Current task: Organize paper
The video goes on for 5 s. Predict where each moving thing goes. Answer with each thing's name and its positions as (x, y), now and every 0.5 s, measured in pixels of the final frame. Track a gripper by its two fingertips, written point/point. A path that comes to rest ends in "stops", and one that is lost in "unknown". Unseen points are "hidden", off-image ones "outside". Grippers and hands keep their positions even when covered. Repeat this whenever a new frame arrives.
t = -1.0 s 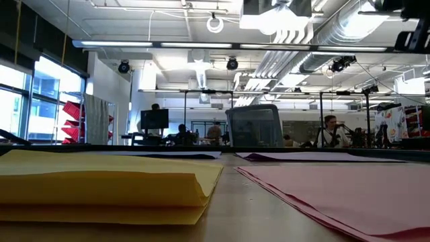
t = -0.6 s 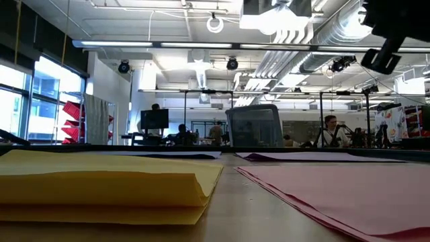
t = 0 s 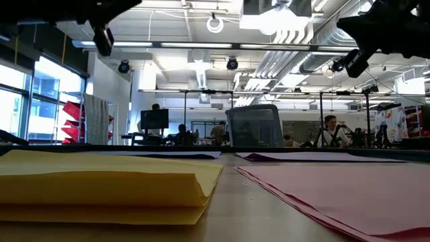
robot's left gripper: outside (132, 67)/(132, 67) (111, 97)/(111, 97) (116, 67)/(116, 67) (116, 59)/(116, 59) (116, 59)/(116, 59) (116, 59)/(116, 59) (116, 59)/(116, 59) (116, 59)/(116, 59) (98, 49)/(98, 49) (99, 51)/(99, 51)
robot's right gripper: (336, 25)/(336, 25) (336, 43)/(336, 43) (340, 75)/(340, 75) (346, 45)/(346, 45) (347, 45)/(347, 45) (362, 38)/(362, 38) (356, 39)/(356, 39) (354, 47)/(354, 47) stops

